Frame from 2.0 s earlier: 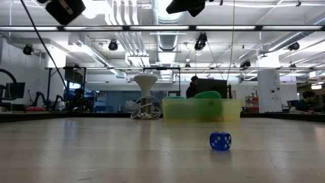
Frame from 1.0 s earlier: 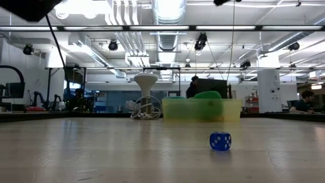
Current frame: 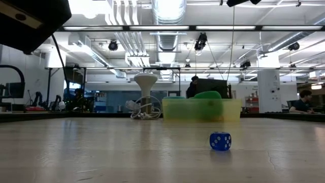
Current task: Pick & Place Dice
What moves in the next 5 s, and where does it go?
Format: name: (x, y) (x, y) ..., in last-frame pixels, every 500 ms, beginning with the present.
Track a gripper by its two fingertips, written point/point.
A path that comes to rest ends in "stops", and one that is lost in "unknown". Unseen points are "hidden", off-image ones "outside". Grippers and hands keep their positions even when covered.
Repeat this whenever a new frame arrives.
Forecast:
robot's left gripper: outside outside outside outside outside outside outside (144, 7)/(143, 2) outside outside outside
robot's right gripper: (230, 5)/(230, 5) (229, 3)/(229, 3) (229, 1)/(229, 1) (231, 4)/(231, 5) (232, 2)/(231, 3) (232, 1)/(232, 1) outside (218, 4)/(215, 3) outside outside outside

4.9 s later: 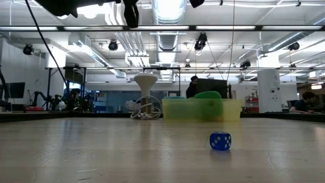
robot's left gripper: outside outside outside outside outside outside outside outside outside outside (127, 12)/(126, 2)
robot's right gripper: outside outside outside outside outside outside outside outside outside (182, 32)/(183, 32) (207, 76)/(208, 76)

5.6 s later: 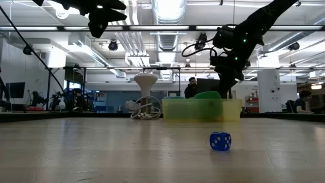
small blue die: (220, 141) (220, 141) (220, 141) (220, 141) (220, 141) (220, 141) (220, 141) (220, 141) (219, 141) (214, 130) (197, 82)
robot's left gripper: (126, 17)/(125, 8) (124, 24)/(123, 15) (123, 26)/(122, 17) (121, 29)/(121, 21) (120, 31)/(120, 23) (116, 37)/(116, 30) stops
robot's right gripper: (219, 95)/(220, 95) (221, 97)/(222, 97) (227, 86)/(228, 86) (227, 27)/(223, 33) (226, 57)/(215, 64) (224, 90)/(204, 94) (232, 122)/(208, 120) (230, 141)/(206, 134) (226, 150)/(211, 144) (220, 146)/(216, 145) (197, 86)/(194, 87)

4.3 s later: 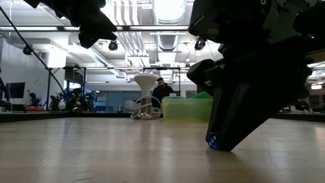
small blue die: (218, 141) (209, 114) (191, 66) hidden hidden hidden hidden hidden hidden hidden hidden
robot's left gripper: (116, 38)/(115, 31) (115, 38)/(115, 30) (112, 37)/(111, 28) (111, 36)/(109, 27) (110, 36)/(108, 28) (110, 37)/(108, 28) (109, 38)/(107, 29) (105, 32)/(101, 22) outside outside outside
robot's right gripper: (221, 148)/(216, 146) (210, 119)/(206, 119) (195, 51)/(194, 52) (210, 61)/(211, 61) (217, 88)/(218, 88) (220, 97)/(220, 97) (218, 98)/(220, 99) (219, 89)/(222, 90) (217, 62)/(218, 64) (211, 54)/(212, 57) (212, 56)/(213, 59)

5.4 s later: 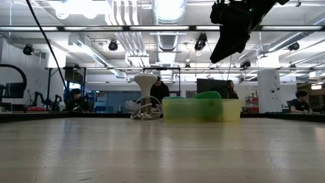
large orange die: hidden (6, 103) (63, 104) (121, 105) (154, 107) stops
robot's left gripper: outside outside (93, 88)/(84, 97) (146, 87)/(143, 92) (156, 66)/(155, 67) (143, 28)/(143, 20) (109, 52)/(110, 43) (100, 41)/(99, 33) (91, 40)/(89, 31) (90, 42)/(88, 34) (89, 43)/(88, 35)
robot's right gripper: (212, 60)/(213, 62) (208, 58)/(210, 60) (205, 52)/(206, 56) (207, 57)/(205, 59) (203, 50)/(200, 52) (197, 55)/(191, 55) (168, 66)/(160, 62) (153, 84)/(150, 78) (157, 120)/(152, 108) (154, 116)/(153, 114) (154, 99)/(153, 98)

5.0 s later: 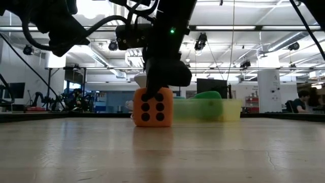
large orange die: (153, 107) (161, 102) (171, 75) (179, 73) (181, 80) (182, 87) (184, 94) (184, 105) (181, 105) stops
robot's right gripper: (154, 99)/(153, 98) (159, 85)/(159, 84) (168, 59)/(168, 59) (178, 52)/(178, 52) (181, 70)/(181, 70) (180, 77)/(180, 76) (183, 82)/(183, 81) (179, 94)/(179, 94) (178, 93)/(178, 93) (177, 95)/(176, 94) (176, 89)/(176, 86)

